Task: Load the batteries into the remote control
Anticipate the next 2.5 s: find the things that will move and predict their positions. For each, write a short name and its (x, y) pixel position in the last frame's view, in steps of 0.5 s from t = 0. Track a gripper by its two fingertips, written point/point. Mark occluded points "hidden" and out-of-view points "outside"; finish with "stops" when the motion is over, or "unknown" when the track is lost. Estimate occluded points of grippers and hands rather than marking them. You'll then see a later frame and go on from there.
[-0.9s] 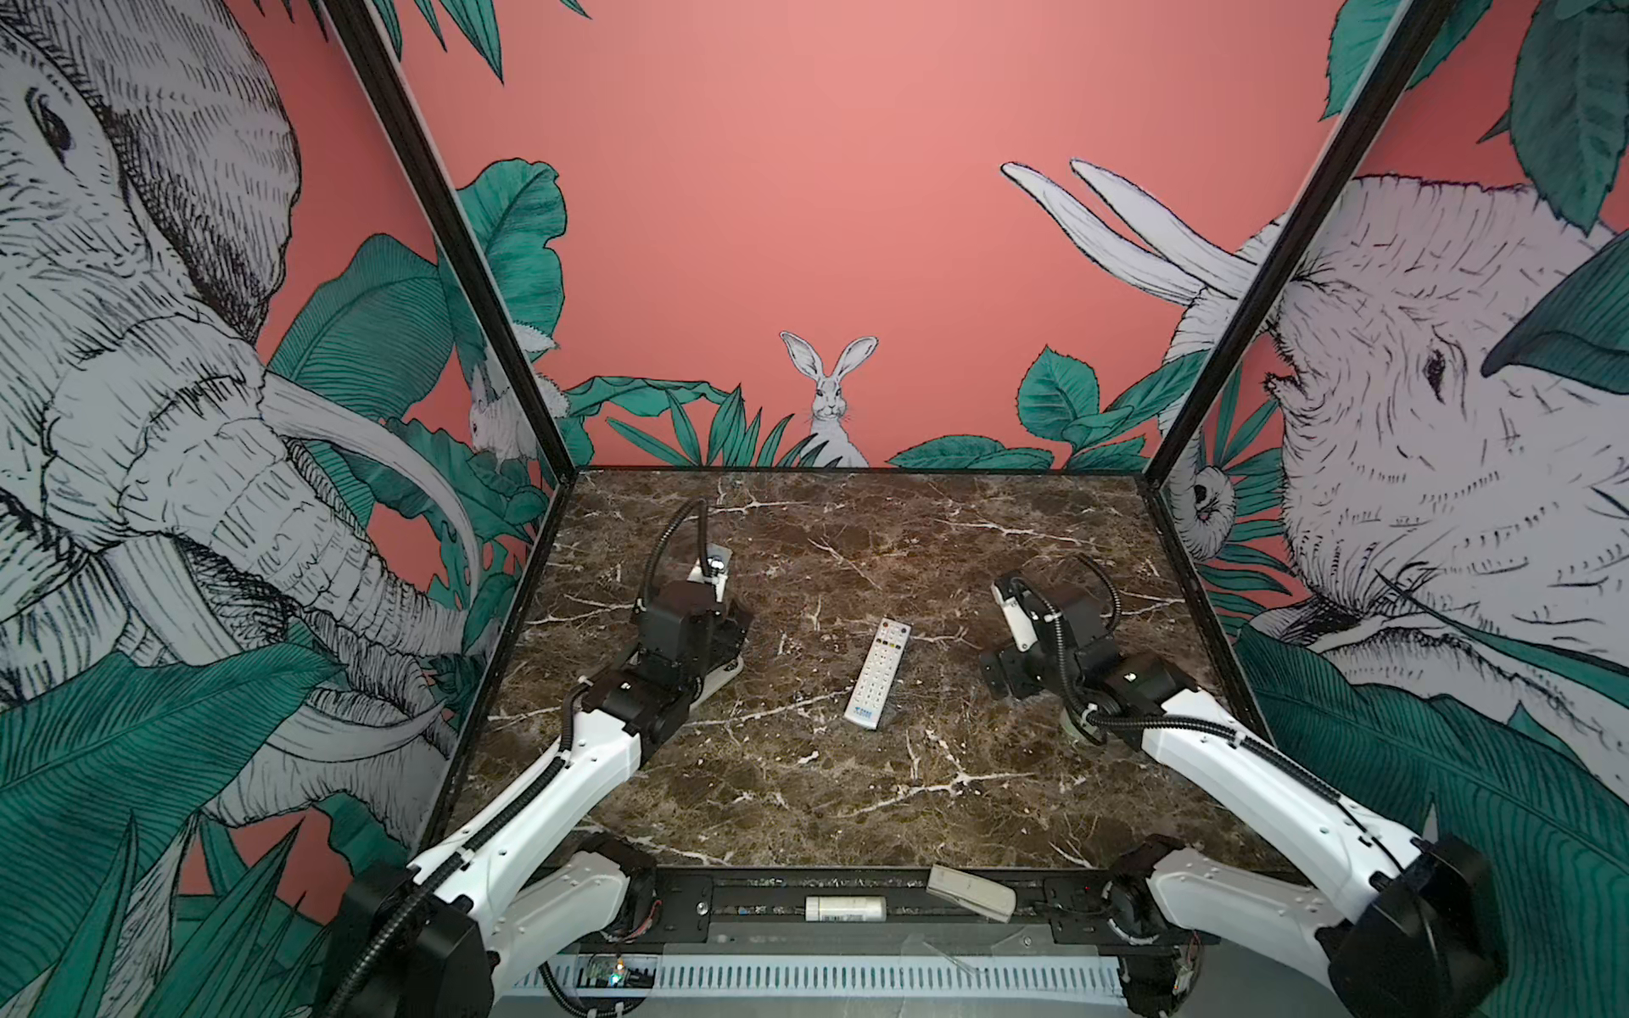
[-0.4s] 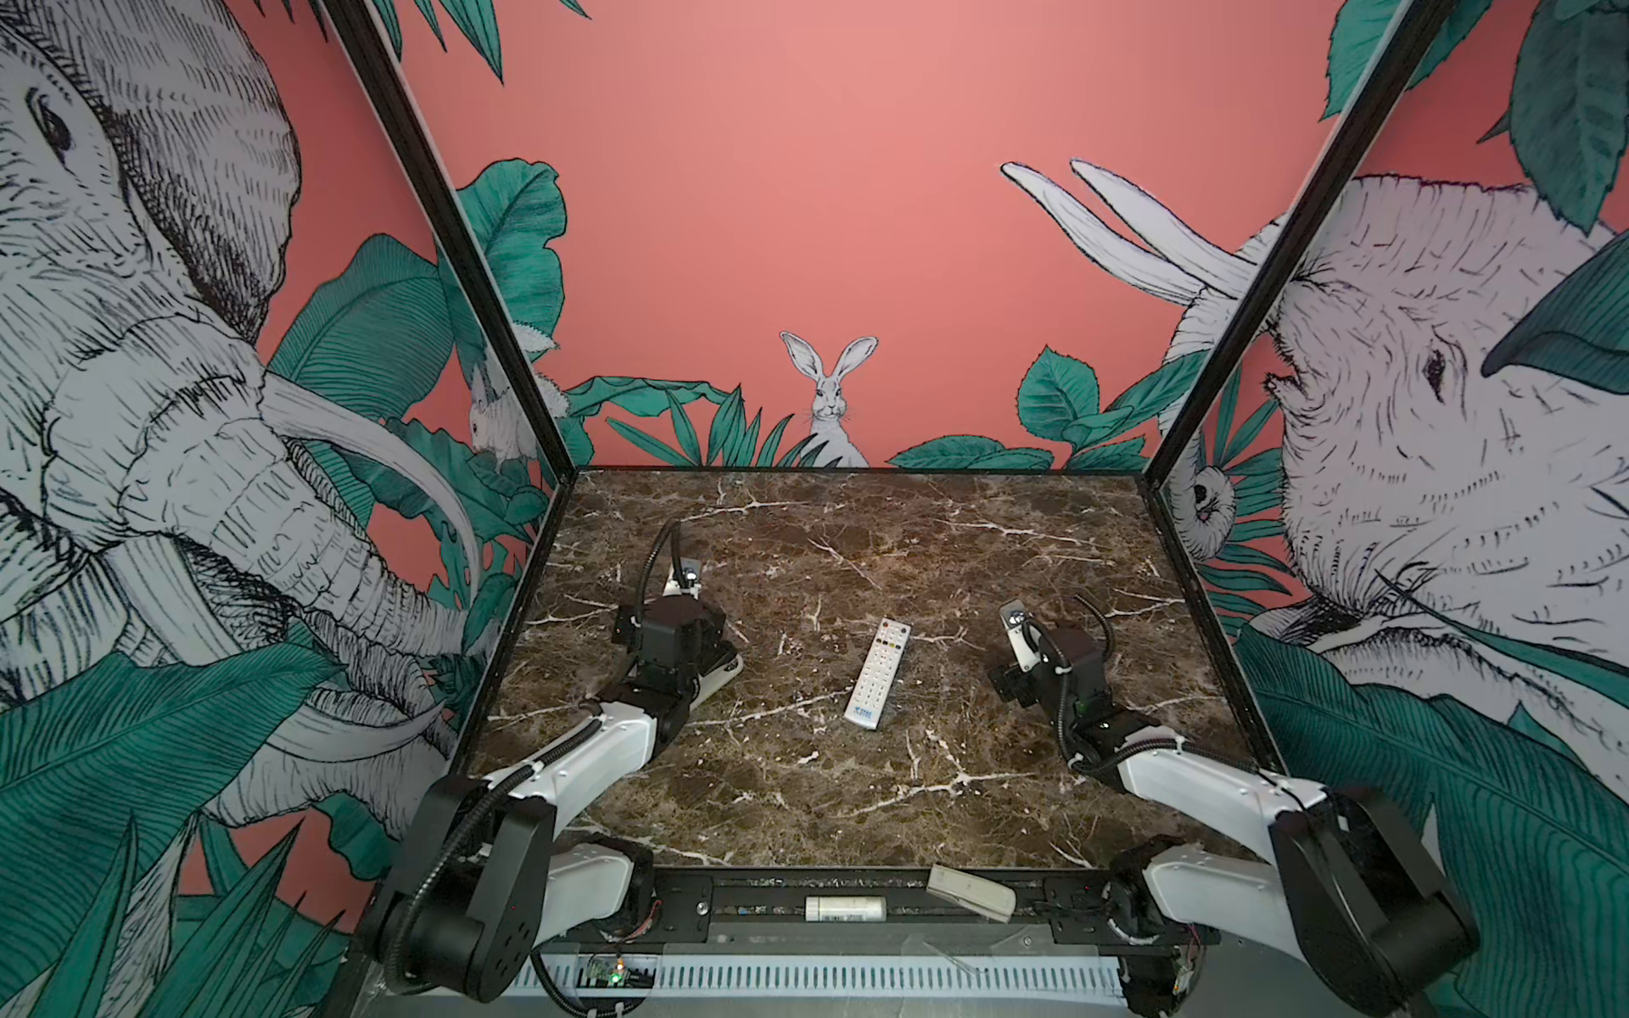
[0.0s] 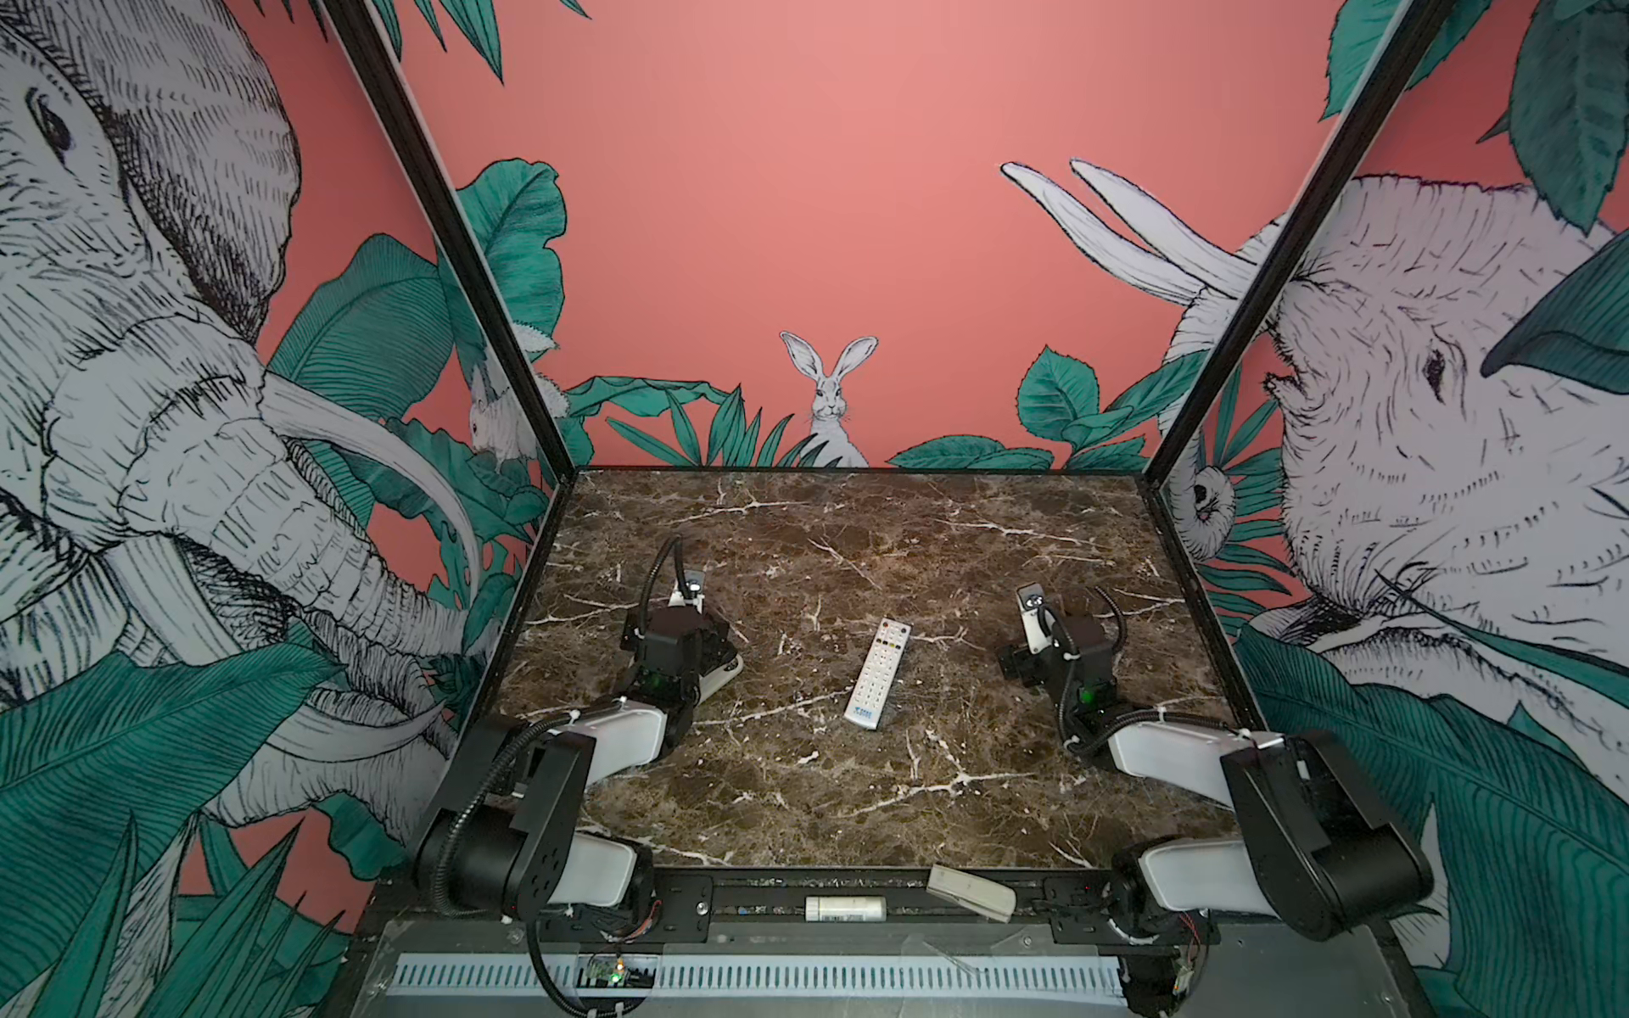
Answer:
right gripper: (1010, 664)/(1051, 652) (1021, 664)/(1063, 656) (1035, 670)/(1080, 664) (1051, 677)/(1100, 674) (1049, 668)/(1098, 666) (1044, 657)/(1092, 655)

